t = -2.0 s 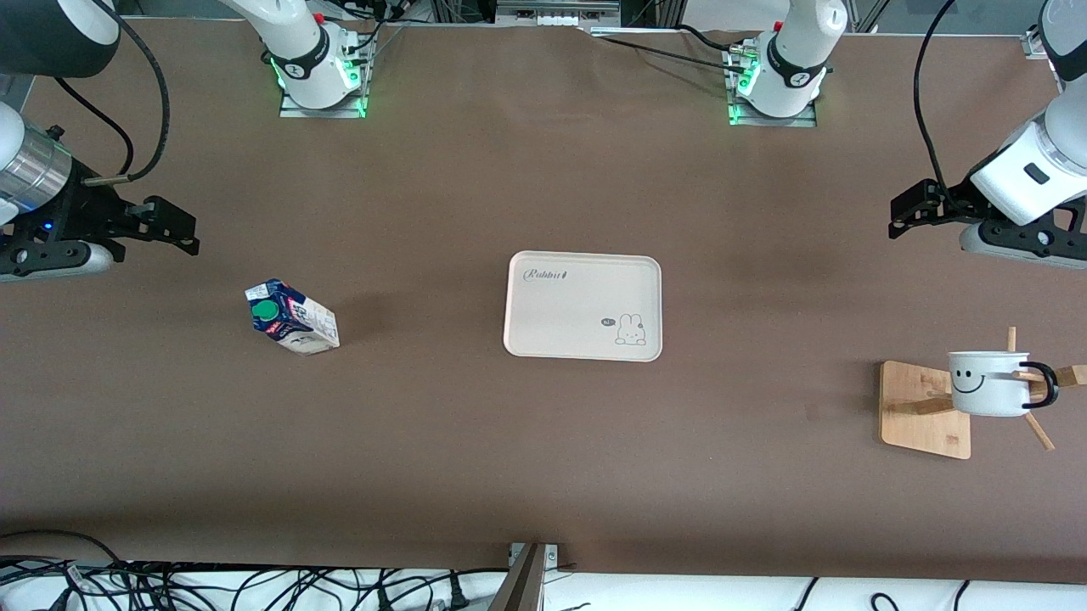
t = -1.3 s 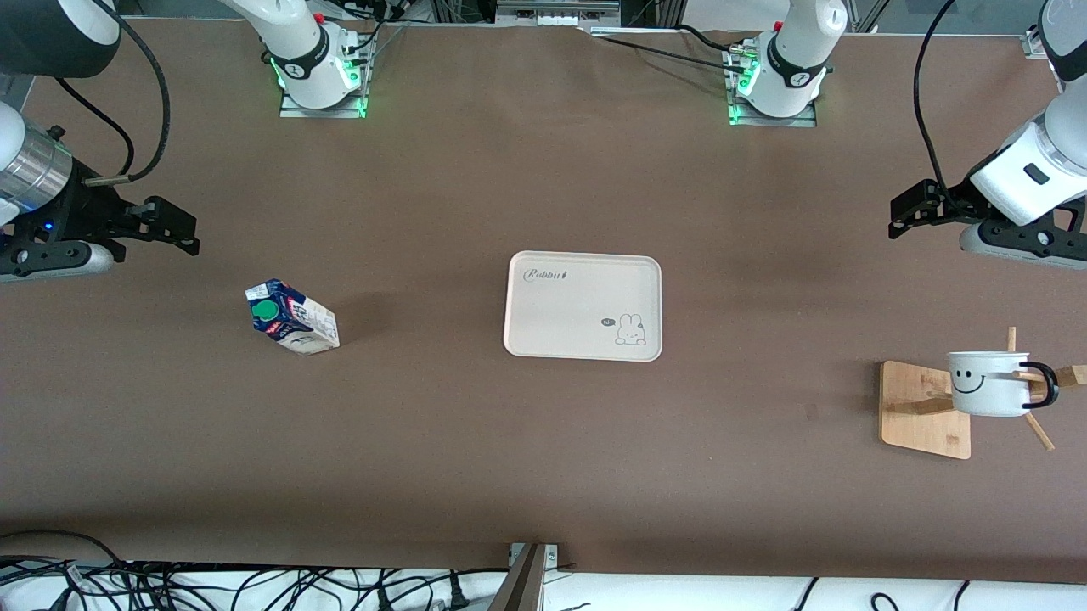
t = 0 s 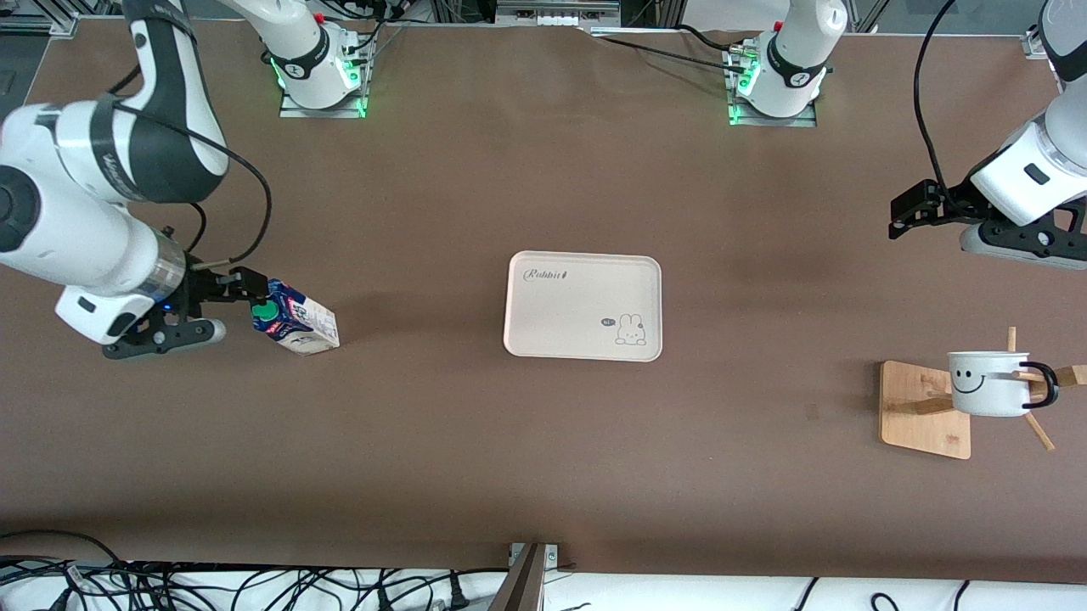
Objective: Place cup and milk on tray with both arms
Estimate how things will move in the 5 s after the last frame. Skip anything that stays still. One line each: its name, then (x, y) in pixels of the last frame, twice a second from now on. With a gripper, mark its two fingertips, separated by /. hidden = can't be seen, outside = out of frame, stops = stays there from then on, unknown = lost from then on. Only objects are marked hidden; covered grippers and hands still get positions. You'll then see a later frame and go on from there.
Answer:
blue and white milk carton: (292, 317) (292, 317) (292, 317) (292, 317) (292, 317) (292, 318) (290, 321) (313, 318) (389, 305) (465, 291) (504, 289)
robot's right gripper: (201, 311)/(260, 300) (226, 325)/(280, 311) (233, 320)/(285, 307) (238, 316)/(288, 303) (246, 314)/(291, 303) (251, 313)/(290, 304) (257, 312)/(286, 305) (258, 313)/(287, 308) (318, 301)/(348, 298) (433, 268)/(463, 267) (504, 258)/(533, 256)

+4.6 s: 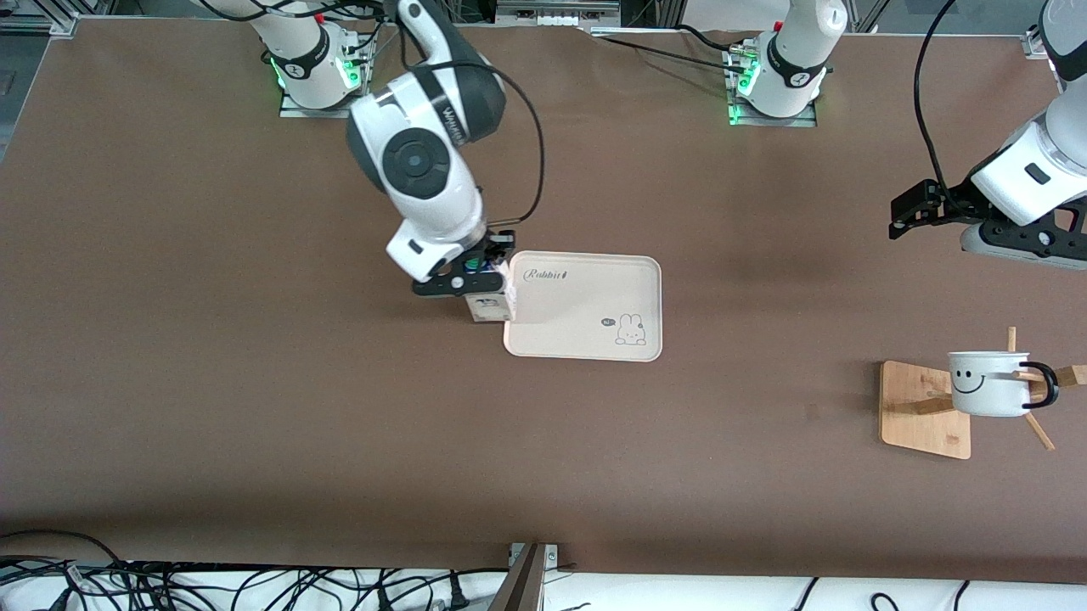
blue and white milk carton: (487, 287) (511, 289) (535, 292) stops
robot's left gripper: (893, 234)/(959, 245) (893, 234)/(959, 245) (893, 234)/(959, 245) (893, 234)/(958, 245) (891, 236)/(957, 247) (892, 236)/(957, 247) (892, 236)/(957, 247) (892, 236)/(957, 247) (889, 241)/(953, 250) (885, 297)/(948, 305) (918, 334)/(981, 321)
robot's right gripper: (461, 262)/(491, 260) (511, 262)/(540, 262) (511, 269)/(540, 269) (506, 270)/(548, 270) (503, 267)/(557, 265) (403, 259)/(463, 261) (294, 256)/(358, 253) (255, 258)/(319, 255) (189, 247)/(253, 244) (164, 208)/(229, 204) (153, 206)/(220, 203)

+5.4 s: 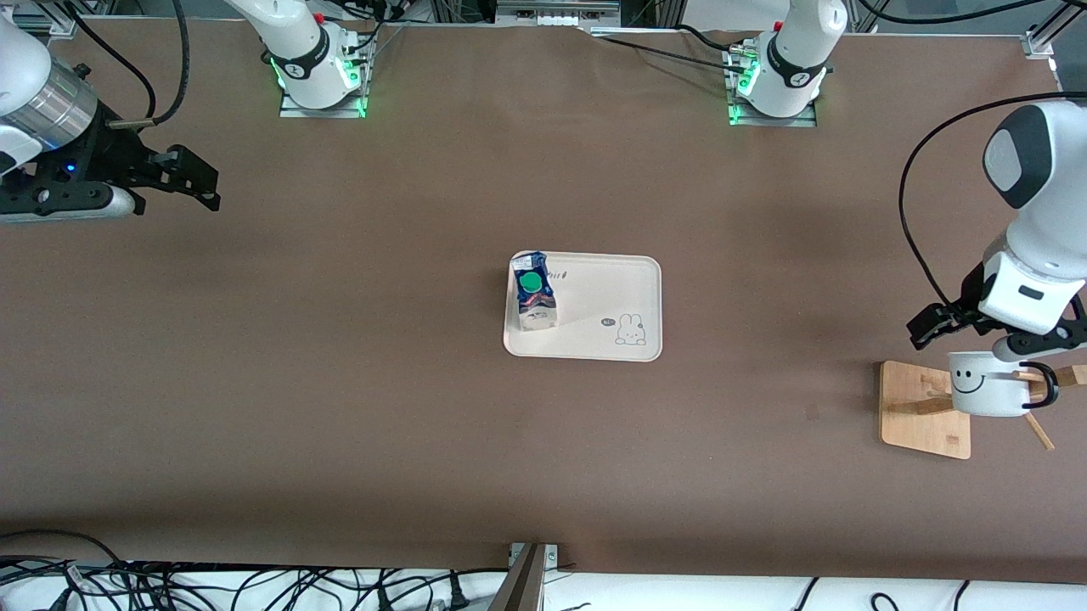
robot's left gripper: (916, 344)/(973, 331) (934, 343)/(991, 331) (939, 369)/(996, 360) (931, 362)/(985, 351) (930, 346)/(984, 335) (936, 339)/(986, 325) (936, 371)/(983, 357) (951, 380)/(990, 370) (960, 380)/(972, 378) (960, 380)/(965, 379) (952, 381)/(957, 380)

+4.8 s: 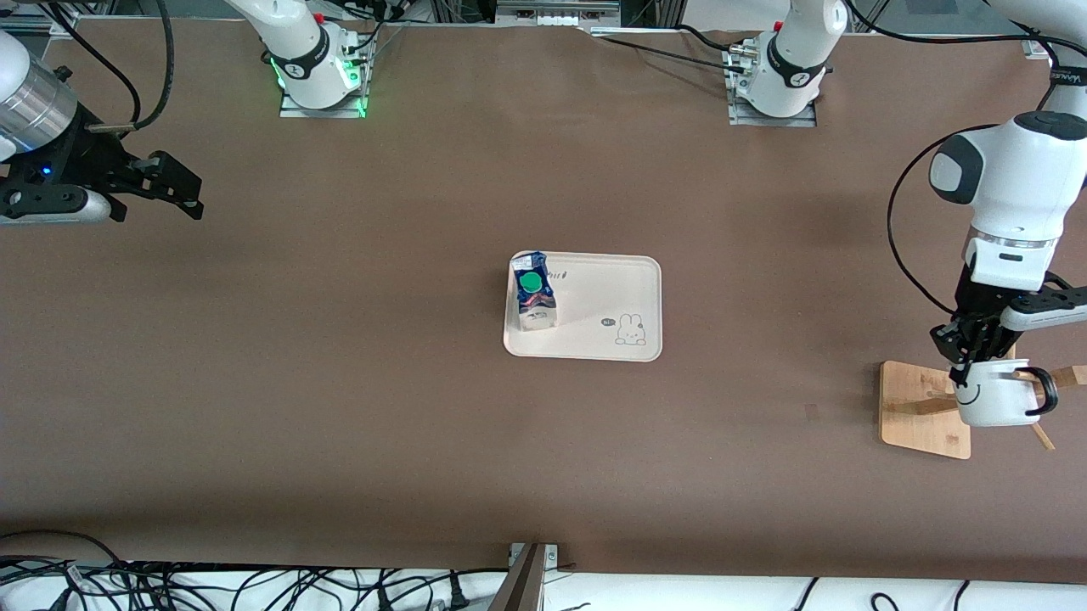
white smiley mug: (1000, 392) (985, 387) (925, 372) (874, 325) (803, 296) (738, 281) (673, 267) (643, 281) (638, 293) stops
robot's left gripper: (956, 381)/(962, 381) (942, 375)/(948, 374) (885, 355)/(891, 355) (843, 297)/(849, 297) (778, 261)/(784, 262) (682, 249)/(687, 250) (644, 259)/(649, 260) (615, 261)/(619, 262) (615, 279)/(620, 279) (608, 281)/(628, 282) (612, 299)/(660, 300)

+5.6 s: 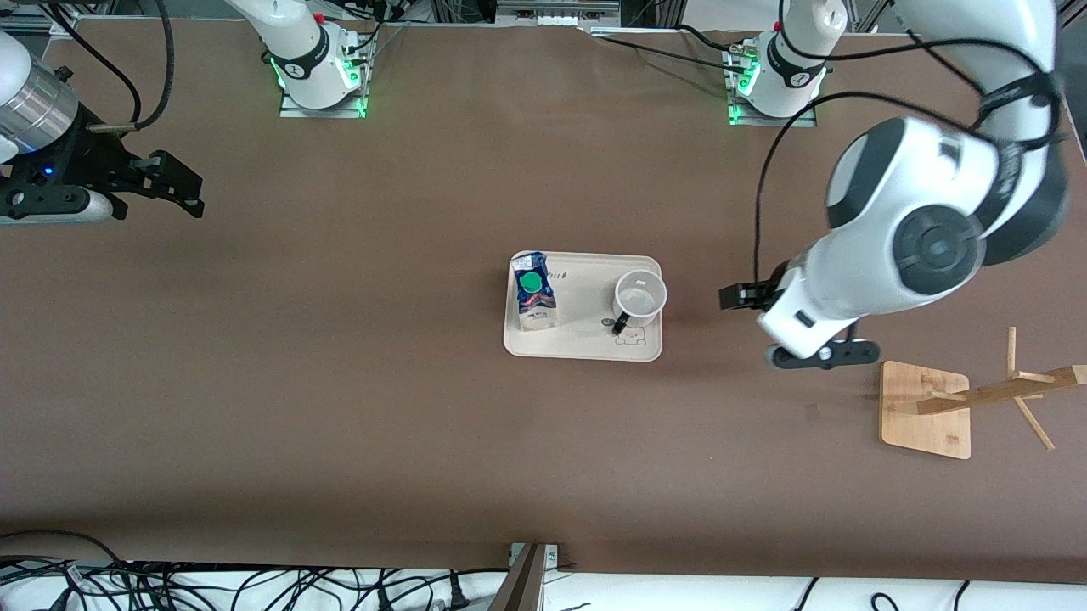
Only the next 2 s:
robot's left gripper: (730, 300)/(788, 297) (766, 284)/(830, 286) (818, 275)/(883, 281) (861, 238)/(928, 246) (884, 208)/(950, 214)

